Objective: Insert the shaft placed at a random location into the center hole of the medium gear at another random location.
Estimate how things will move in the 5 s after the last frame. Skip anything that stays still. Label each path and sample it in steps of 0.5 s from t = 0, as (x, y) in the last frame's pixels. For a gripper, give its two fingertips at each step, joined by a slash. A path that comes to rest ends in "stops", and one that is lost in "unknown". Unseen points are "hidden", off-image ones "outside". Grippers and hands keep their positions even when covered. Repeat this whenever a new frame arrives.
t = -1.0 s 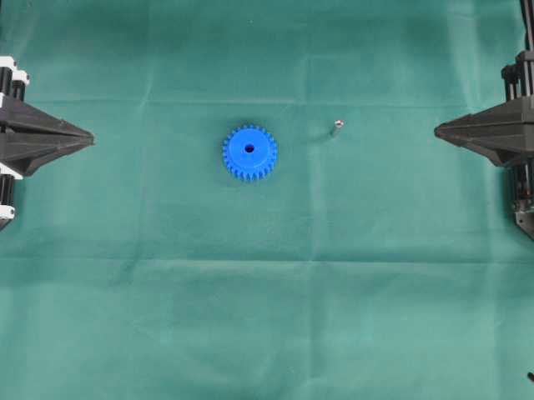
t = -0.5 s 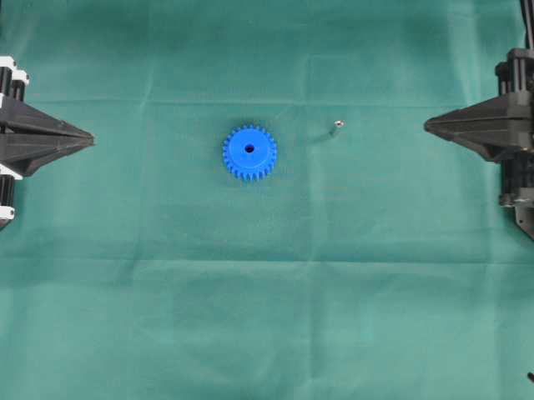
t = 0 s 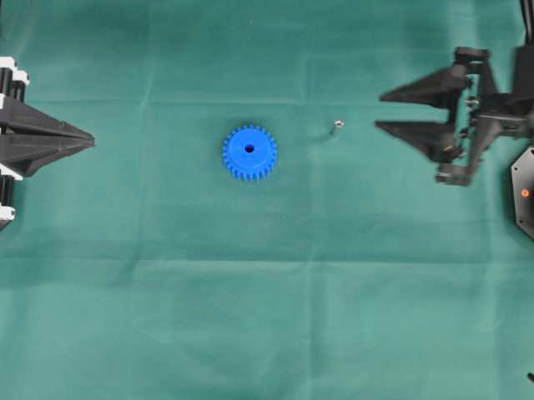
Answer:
small metal shaft: (337, 128) (337, 128) (337, 128) (337, 128) (337, 128) (334, 118) (333, 113) (299, 121) (258, 133) (250, 140) (249, 143)
right gripper: (380, 98)/(375, 123) (347, 91)/(335, 127) (342, 100)/(333, 127) (337, 109)/(331, 126) (333, 116)/(330, 125) (332, 106)/(328, 116) (331, 100)/(327, 110) (296, 108)/(293, 118) (255, 120)/(251, 131) (245, 127)/(242, 139) (244, 131)/(241, 143)

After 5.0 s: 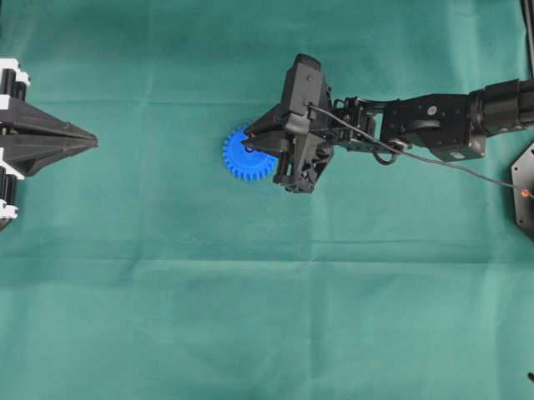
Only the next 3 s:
right gripper: (244, 131)/(241, 143) (244, 136)/(240, 147) (245, 133)/(239, 153) (246, 128)/(238, 160) (252, 119)/(244, 157) (263, 107)/(254, 148) (272, 97)/(263, 140)

